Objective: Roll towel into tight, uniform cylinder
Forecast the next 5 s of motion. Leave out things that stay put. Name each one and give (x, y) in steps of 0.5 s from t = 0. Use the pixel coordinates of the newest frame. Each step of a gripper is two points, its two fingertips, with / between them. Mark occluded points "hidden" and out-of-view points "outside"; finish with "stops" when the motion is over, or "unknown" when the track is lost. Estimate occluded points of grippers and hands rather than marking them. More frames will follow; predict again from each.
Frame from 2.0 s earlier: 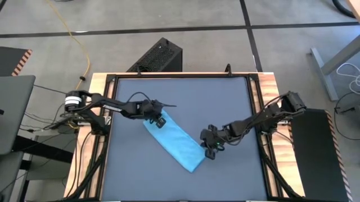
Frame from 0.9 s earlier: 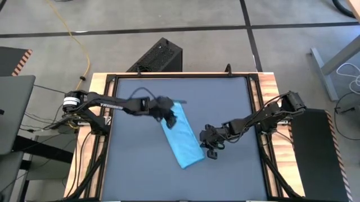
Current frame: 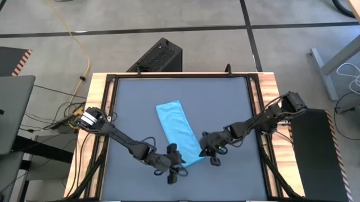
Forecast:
light blue folded towel: (180, 134) (180, 134) (180, 134) (180, 134) (180, 134) (180, 134) (180, 134) (180, 134) (180, 134) (181, 137) (183, 141)
robot's left gripper: (186, 162)/(187, 168) (184, 168)/(183, 173) (182, 165)/(181, 170) (190, 166)/(189, 172) (189, 168)/(189, 174) (187, 165)/(187, 170) (185, 165)/(184, 171) (183, 165)/(183, 170) (183, 166)/(183, 171) (182, 170)/(182, 170) (186, 181)/(186, 181)
robot's right gripper: (200, 157)/(200, 156) (206, 169)/(205, 169) (208, 171)/(208, 170) (213, 158)/(213, 158) (213, 158)/(212, 158) (209, 158)/(208, 157) (204, 163)/(202, 161) (203, 165)/(200, 160) (204, 161)/(201, 157) (204, 160)/(203, 158) (211, 164)/(210, 164)

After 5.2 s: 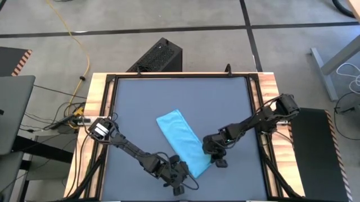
robot's left gripper: (187, 179)/(187, 179) (193, 173)/(193, 176) (198, 172)/(197, 179) (197, 173)/(196, 178) (195, 176)/(195, 176) (192, 185)/(192, 185) (193, 184)/(193, 184) (201, 174)/(201, 174) (202, 178)/(202, 178) (198, 176)/(198, 176) (197, 176)/(197, 176)

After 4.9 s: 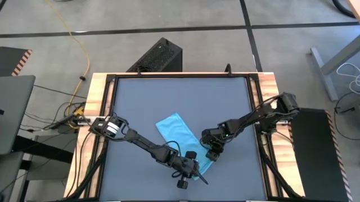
robot's left gripper: (197, 176)/(197, 176) (196, 176)/(196, 176) (196, 177)/(196, 177) (195, 178)/(195, 178) (195, 178)/(195, 178) (195, 178)/(195, 178) (195, 179)/(195, 179) (191, 180)/(191, 180) (191, 175)/(192, 178) (199, 174)/(199, 180) (204, 172)/(204, 176)
robot's right gripper: (211, 161)/(212, 159) (218, 162)/(217, 160) (216, 164)/(214, 161) (216, 169)/(211, 164) (215, 168)/(211, 163) (214, 167)/(210, 163) (212, 165)/(212, 165) (213, 166)/(213, 166) (212, 167)/(212, 167) (211, 164)/(211, 164) (213, 164)/(213, 163)

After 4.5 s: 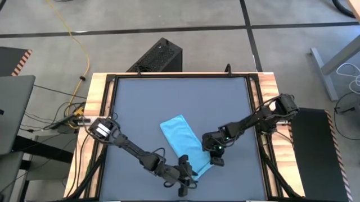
robot's left gripper: (199, 174)/(199, 180) (204, 172)/(204, 176) (200, 175)/(200, 178) (199, 178)/(199, 179) (198, 181)/(198, 181) (198, 182)/(198, 182) (198, 182)/(198, 182) (198, 182)/(198, 182) (198, 184)/(198, 184) (195, 186)/(195, 186) (199, 173)/(199, 174)
robot's right gripper: (211, 164)/(211, 164) (213, 164)/(213, 163) (212, 164)/(212, 163) (214, 165)/(214, 163) (216, 161)/(214, 159) (218, 167)/(216, 165) (220, 172)/(215, 167) (216, 173)/(211, 168) (217, 172)/(217, 172) (216, 168)/(216, 167) (217, 167)/(216, 167)

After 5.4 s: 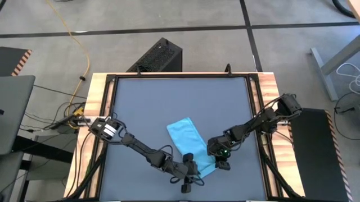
light blue folded towel: (193, 148) (193, 149) (193, 149) (193, 150) (193, 151) (193, 153) (193, 154) (194, 156) (196, 155) (195, 153) (195, 151)
robot's left gripper: (201, 175)/(201, 179) (198, 175)/(197, 183) (197, 174)/(197, 180) (197, 180)/(197, 180) (195, 184)/(195, 184) (194, 186)/(194, 186) (194, 186)/(194, 186) (195, 187)/(195, 187) (193, 187)/(193, 189) (197, 178)/(196, 181) (201, 173)/(200, 176)
robot's right gripper: (215, 166)/(215, 166) (215, 167)/(215, 166) (215, 168)/(215, 165) (217, 168)/(217, 165) (221, 169)/(219, 165) (220, 179)/(217, 175) (216, 179)/(213, 174) (218, 177)/(218, 177) (218, 175)/(218, 175) (216, 169)/(216, 169) (213, 163)/(213, 163)

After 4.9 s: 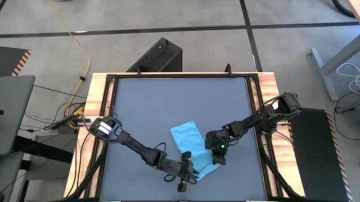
robot's right gripper: (213, 165)/(213, 164) (213, 161)/(213, 160) (212, 160)/(212, 160) (212, 161)/(212, 160) (212, 159)/(211, 157) (195, 135)/(195, 133) (188, 129)/(189, 127) (187, 124)/(187, 122) (198, 137)/(197, 136) (219, 164)/(216, 161) (216, 168)/(211, 162)

